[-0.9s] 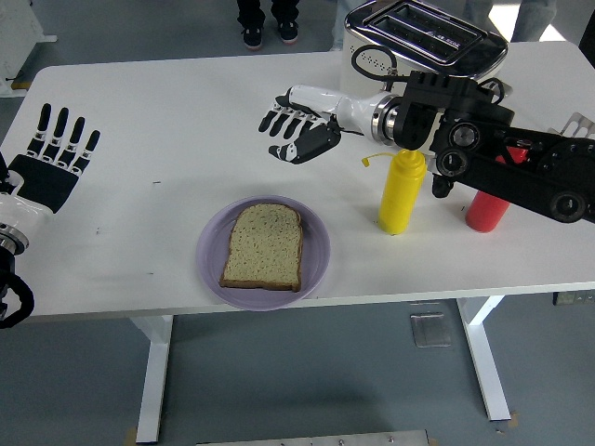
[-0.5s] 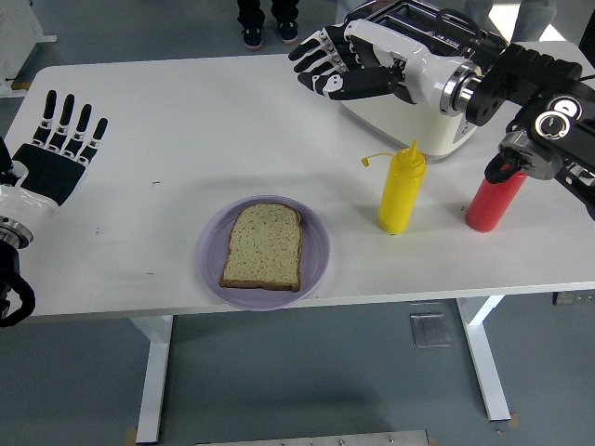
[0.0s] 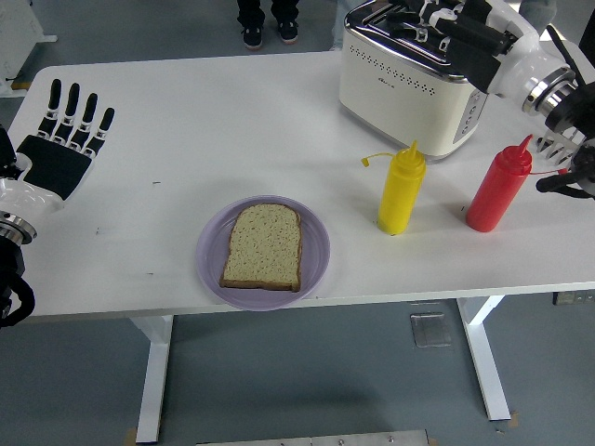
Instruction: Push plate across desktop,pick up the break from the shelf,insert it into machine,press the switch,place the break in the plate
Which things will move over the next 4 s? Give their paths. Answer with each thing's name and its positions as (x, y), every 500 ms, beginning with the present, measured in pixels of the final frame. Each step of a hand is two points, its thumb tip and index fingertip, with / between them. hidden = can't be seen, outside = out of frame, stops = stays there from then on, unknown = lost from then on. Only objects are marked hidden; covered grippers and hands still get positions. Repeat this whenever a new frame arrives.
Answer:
left robot hand: (0, 121)/(57, 80) (6, 81)/(70, 70) (19, 89)/(81, 76) (23, 91)/(85, 78) stops
right robot hand: (436, 23)/(389, 16) (564, 20)/(516, 1) (559, 8)/(522, 14) (565, 13)/(522, 22) (567, 15)/(522, 25) (569, 15)/(525, 26) stops

